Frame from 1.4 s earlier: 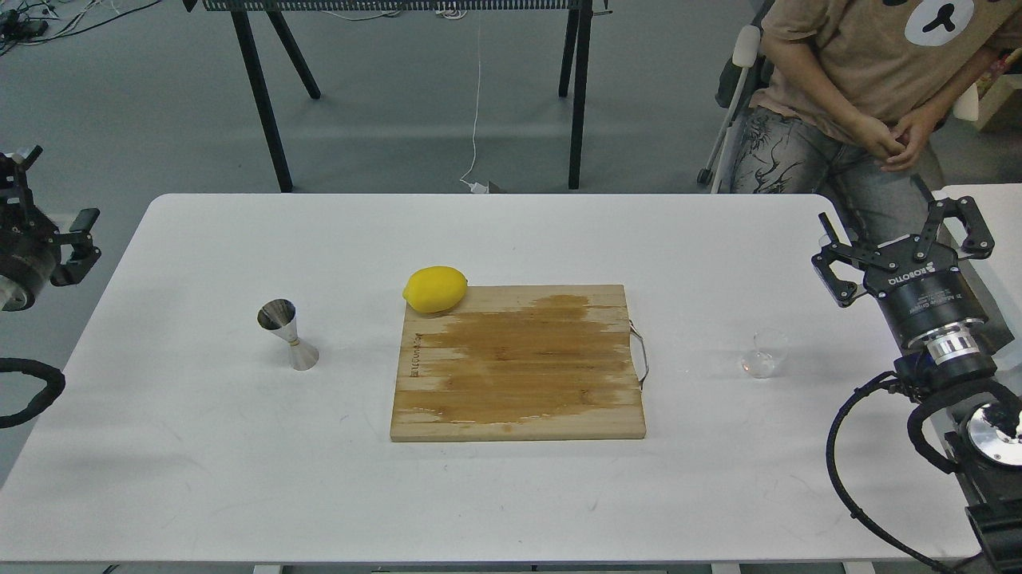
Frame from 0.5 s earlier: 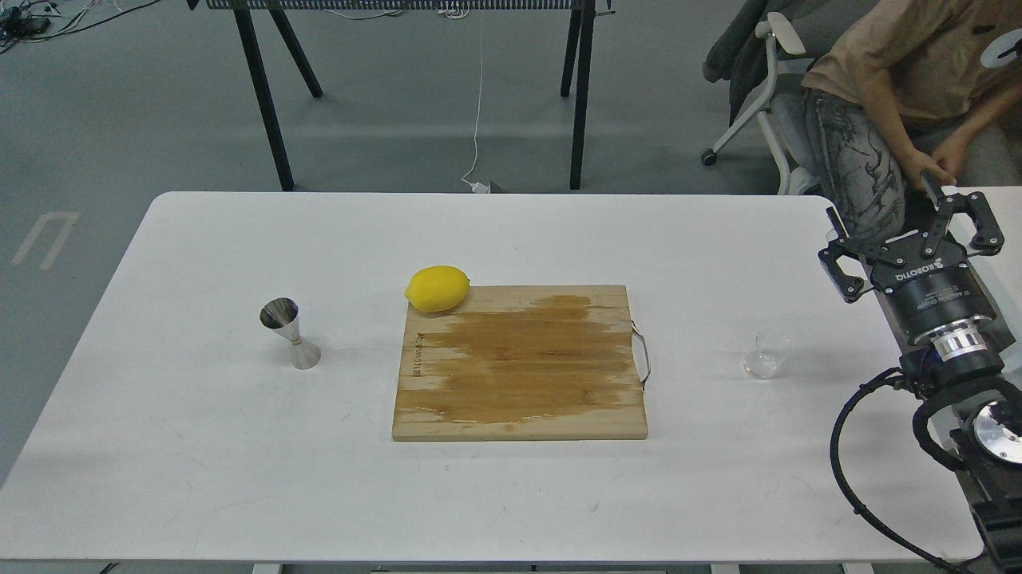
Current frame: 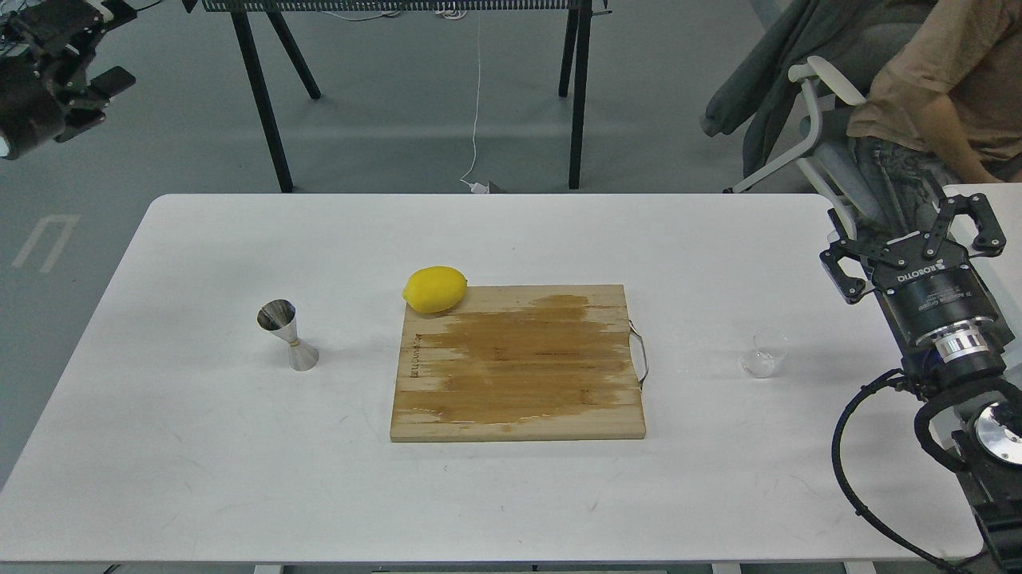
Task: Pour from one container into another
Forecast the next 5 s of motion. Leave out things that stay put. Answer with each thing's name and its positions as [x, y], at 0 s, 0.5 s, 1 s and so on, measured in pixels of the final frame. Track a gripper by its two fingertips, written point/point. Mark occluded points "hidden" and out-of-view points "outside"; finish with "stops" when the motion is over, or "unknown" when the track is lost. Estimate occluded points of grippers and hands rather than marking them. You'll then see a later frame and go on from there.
steel jigger: [289, 335] [289, 335] [289, 335] [289, 335] [289, 335] [289, 335] [289, 335] [289, 335] [289, 335] [291, 333] [325, 240]
robot's left gripper: [144, 18]/[137, 76] [222, 154]/[175, 155] [240, 291]/[190, 277] [275, 355]/[227, 343] [288, 367]/[239, 359] [309, 355]/[262, 348] [320, 340]/[272, 334] [327, 333]/[283, 329] [322, 334]/[294, 331] [313, 327]/[308, 327] [353, 232]/[349, 232]
robot's right gripper: [926, 174]/[839, 208] [927, 183]/[840, 216] [926, 191]/[840, 224] [927, 190]/[840, 223] [929, 187]/[842, 220] [932, 186]/[845, 219] [938, 184]/[851, 217] stops

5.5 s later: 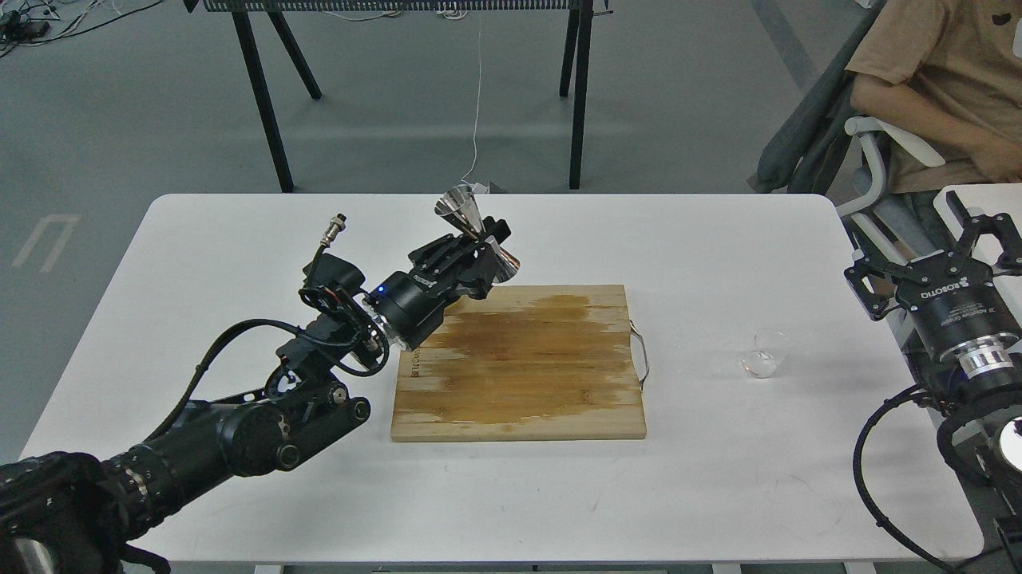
steel jigger: [477, 233] [493, 281] [503, 316] [505, 327] [508, 338] [511, 349] stops
robot's left gripper: [512, 232]/[509, 231] [570, 331]/[567, 328] [525, 320]/[521, 317] [530, 328]/[519, 320] [540, 348]/[510, 326] [548, 361]/[506, 329] [554, 386]/[512, 354] [522, 384]/[481, 353] [401, 349]/[358, 325] [267, 236]/[249, 272] [12, 135]/[56, 196]
robot's right gripper: [951, 195]/[863, 227] [952, 196]/[865, 228] [949, 197]/[862, 230] [949, 198]/[863, 231] [948, 200]/[862, 233] [950, 200]/[864, 232] [949, 200]/[863, 232] [949, 199]/[863, 231] [954, 204]/[867, 236] [942, 204]/[857, 237] [927, 195]/[840, 224]

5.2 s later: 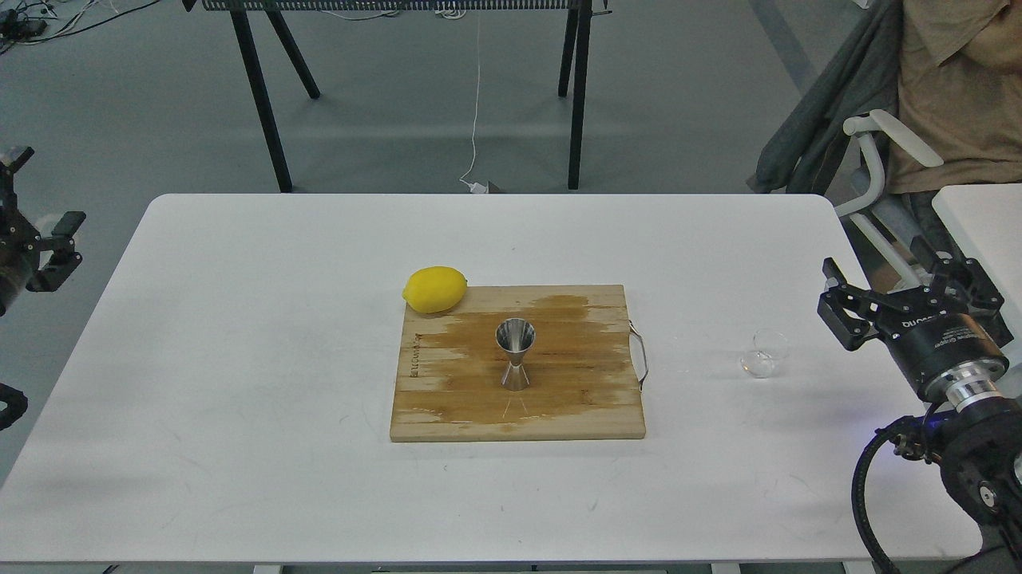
robot's left gripper: [24, 151]/[71, 209] [42, 165]/[87, 222] [39, 172]/[84, 229] [43, 180]/[87, 236] [42, 182]/[86, 238] [42, 186]/[86, 242] [48, 188]/[91, 244] stops
robot's right gripper: [919, 226]/[835, 247] [899, 294]/[823, 306] [832, 327]/[766, 342] [821, 362]/[759, 375] [802, 361]/[742, 375] [801, 348]/[743, 361] [797, 348]/[750, 360] [795, 348]/[751, 359] [788, 349]/[751, 359] stops

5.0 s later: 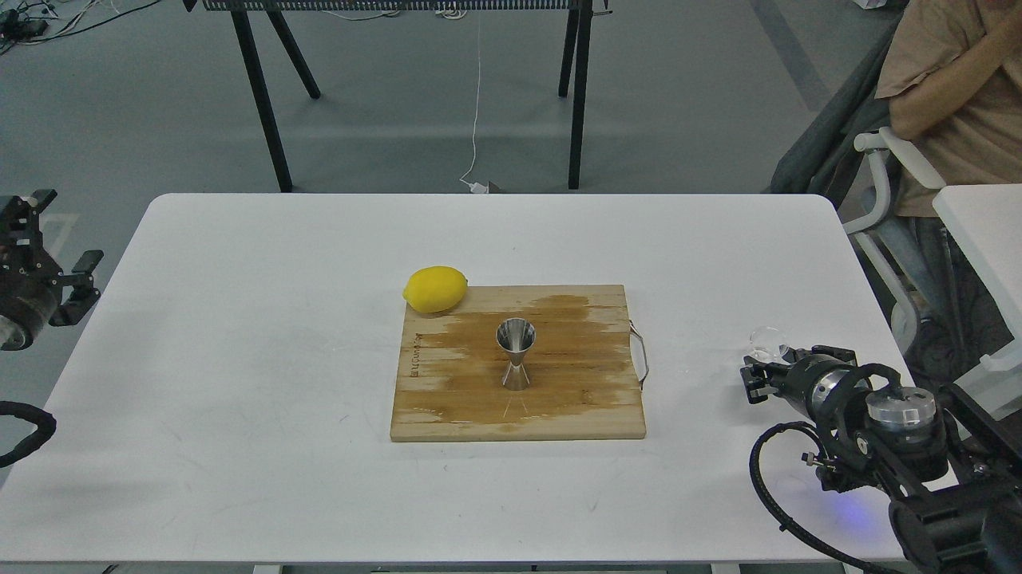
small clear glass cup: [765, 352] [765, 352] [765, 351] [763, 343] [738, 310] [666, 256] [591, 262] [554, 266] [541, 276] [533, 287] [527, 293]
robot's left gripper: [50, 195]/[92, 251] [51, 196]/[93, 252] [51, 196]/[93, 252] [55, 198]/[97, 253] [53, 200]/[95, 255] [55, 200]/[96, 255] [69, 205]/[108, 260] stops
robot's right gripper: [784, 350]/[753, 359] [783, 352]/[754, 361] [784, 352]/[756, 361] [785, 346]/[757, 355] [754, 304]/[726, 317] [686, 241]/[660, 261] [609, 243]/[590, 269] [569, 243]/[554, 271] [549, 254]/[539, 282] [546, 262]/[539, 289] [536, 267]/[532, 293]

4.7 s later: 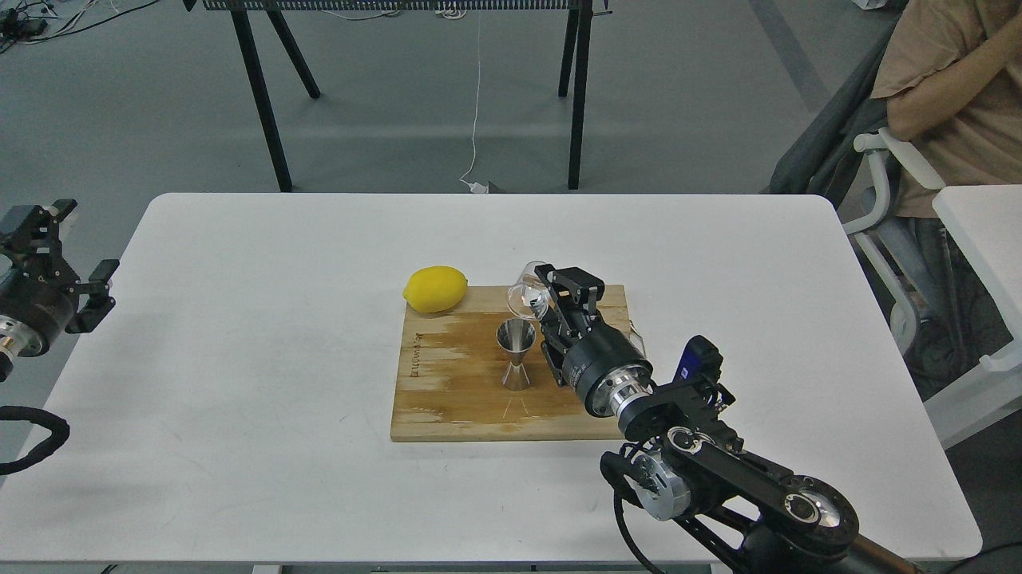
robot's right gripper: [541, 269]/[536, 295] [527, 271]/[524, 297] [522, 276]/[522, 302] [527, 276]/[529, 300] [529, 269]/[532, 293] [513, 280]/[518, 302] [517, 275]/[522, 297] stops

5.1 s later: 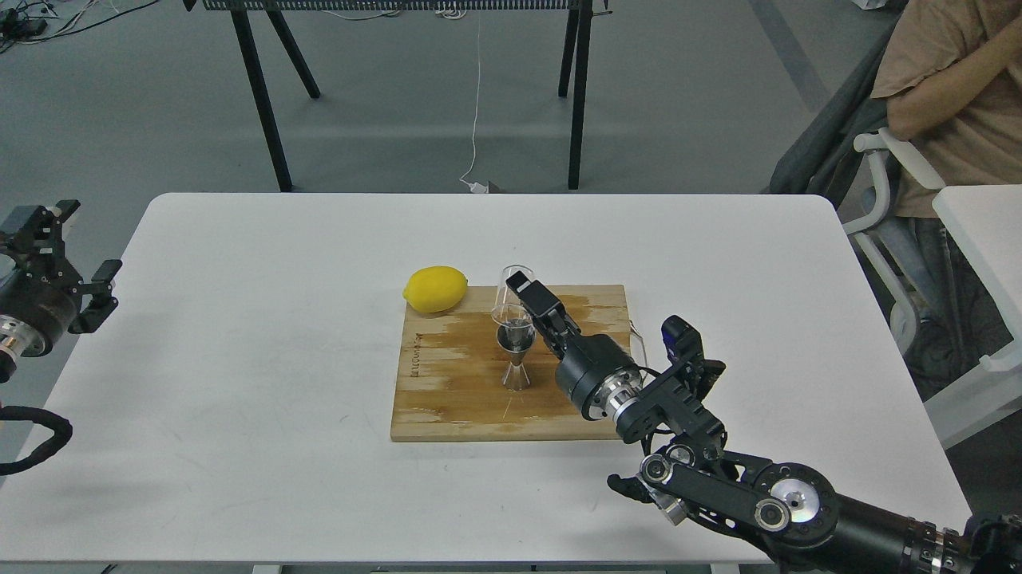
small clear glass cup: [514, 297] [518, 297] [519, 297] [529, 279] [560, 235] [739, 237] [771, 308] [768, 343] [767, 343] [760, 348] [759, 348]
robot's right gripper: [514, 279]/[524, 297] [516, 279]/[527, 296] [520, 275]/[531, 292] [521, 276]/[531, 295] [579, 200]/[572, 228] [774, 225]/[743, 237] [784, 320]/[756, 322] [784, 344]/[755, 346] [785, 346]/[753, 347] [778, 347]/[743, 350] [780, 349]/[739, 352]

